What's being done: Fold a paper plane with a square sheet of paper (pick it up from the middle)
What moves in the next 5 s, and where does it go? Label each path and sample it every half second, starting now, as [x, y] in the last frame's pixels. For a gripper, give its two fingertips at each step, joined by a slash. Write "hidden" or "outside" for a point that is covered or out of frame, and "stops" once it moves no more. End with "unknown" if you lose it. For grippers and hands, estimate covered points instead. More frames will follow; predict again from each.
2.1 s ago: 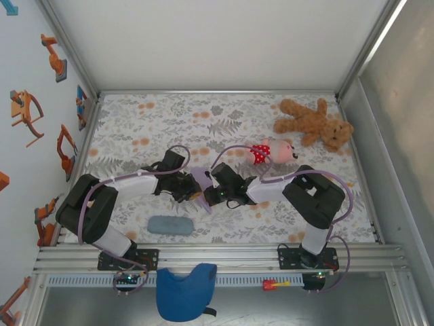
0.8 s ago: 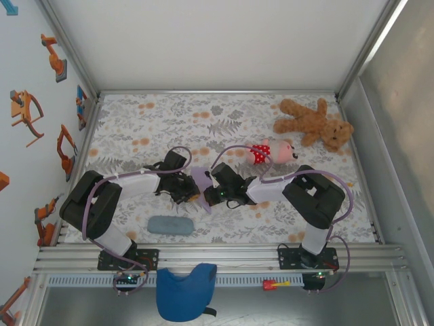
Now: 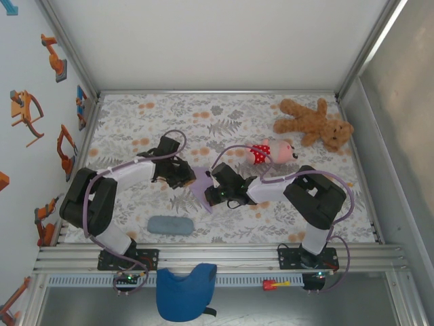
robot's left gripper: [193, 181]/[195, 180] [197, 178]/[198, 177] [197, 178]/[199, 177] [196, 178]/[198, 176] [197, 186]/[199, 185] [201, 192]/[202, 191] [199, 193]/[200, 193] stops
robot's right gripper: [207, 195]/[207, 195] [207, 195]/[207, 195] [209, 195]/[209, 195] [209, 195]/[209, 195] [208, 195]/[208, 195] [208, 195]/[208, 195] [208, 195]/[208, 195] [208, 195]/[208, 195] [208, 195]/[208, 195] [208, 186]/[211, 185] [202, 199]/[202, 199]

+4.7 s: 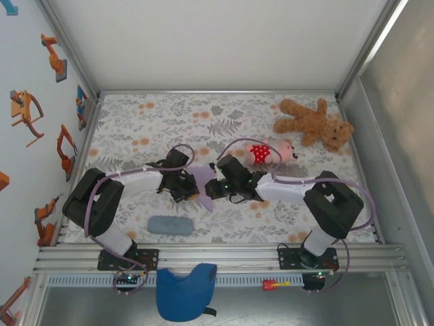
robot's left gripper: [196, 195]/[197, 195] [196, 195]/[197, 195] [196, 195]/[197, 195] [196, 195]/[197, 195] [196, 195]/[197, 195] [196, 195]/[197, 195] [198, 193]/[199, 192] [203, 193]/[205, 192] [201, 193]/[202, 193] [195, 191]/[196, 191] [187, 186]/[188, 185]
robot's right gripper: [206, 190]/[206, 190] [202, 202]/[202, 202] [202, 203]/[202, 203] [202, 204]/[202, 203] [211, 213]/[211, 213] [209, 204]/[209, 204] [206, 205]/[207, 205] [206, 205]/[206, 205] [206, 205]/[206, 205] [204, 203]/[204, 203] [204, 202]/[204, 202]

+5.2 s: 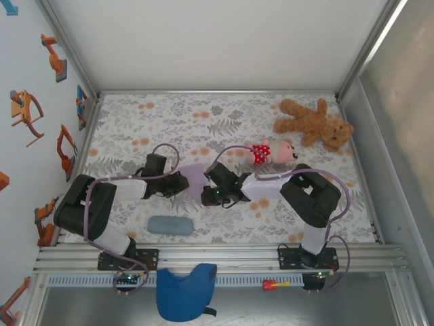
robot's left gripper: [187, 186]/[188, 185] [171, 176]/[176, 174] [173, 182]/[182, 175] [180, 191]/[187, 185] [183, 190]/[188, 185] [188, 185]/[193, 182] [191, 185]/[192, 184] stops
robot's right gripper: [203, 202]/[204, 202] [204, 203]/[204, 203] [200, 189]/[203, 190] [204, 191]/[207, 191] [204, 191]/[207, 191] [205, 191]/[208, 191] [204, 190]/[208, 190] [208, 179]/[218, 178] [197, 196]/[205, 191] stops

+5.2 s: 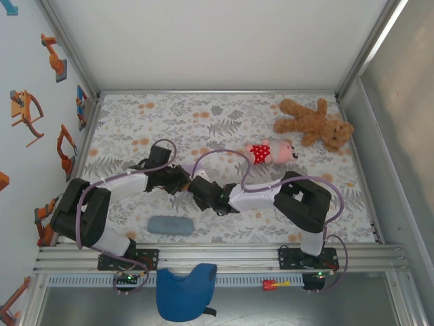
robot's left gripper: [190, 183]/[192, 182] [174, 176]/[180, 170] [178, 187]/[184, 181] [185, 189]/[191, 183] [187, 186]/[194, 180] [187, 188]/[195, 183] [187, 188]/[196, 182] [187, 188]/[198, 181] [187, 188]/[198, 181] [187, 188]/[198, 181] [183, 187]/[197, 179]

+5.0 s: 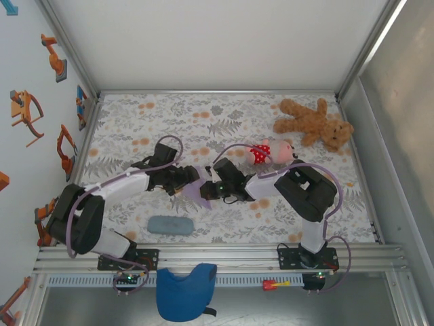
robot's left gripper: [183, 187]/[197, 179] [185, 188]/[196, 182] [193, 184]/[198, 181] [199, 185]/[202, 183] stops
robot's right gripper: [200, 193]/[200, 193] [200, 193]/[200, 193] [200, 193]/[200, 193] [201, 193]/[201, 193] [201, 193]/[201, 193] [205, 193]/[208, 194] [208, 197]/[211, 198] stops

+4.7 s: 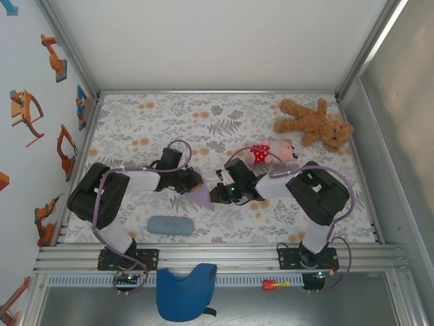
robot's right gripper: [209, 200]/[210, 200] [210, 194]/[212, 194] [202, 198]/[203, 198] [203, 200]/[204, 201] [204, 201]/[205, 201] [206, 204]/[206, 204] [208, 207]/[209, 207] [211, 209]/[211, 209] [215, 213]/[216, 213] [207, 198]/[207, 198] [206, 200]/[207, 200]

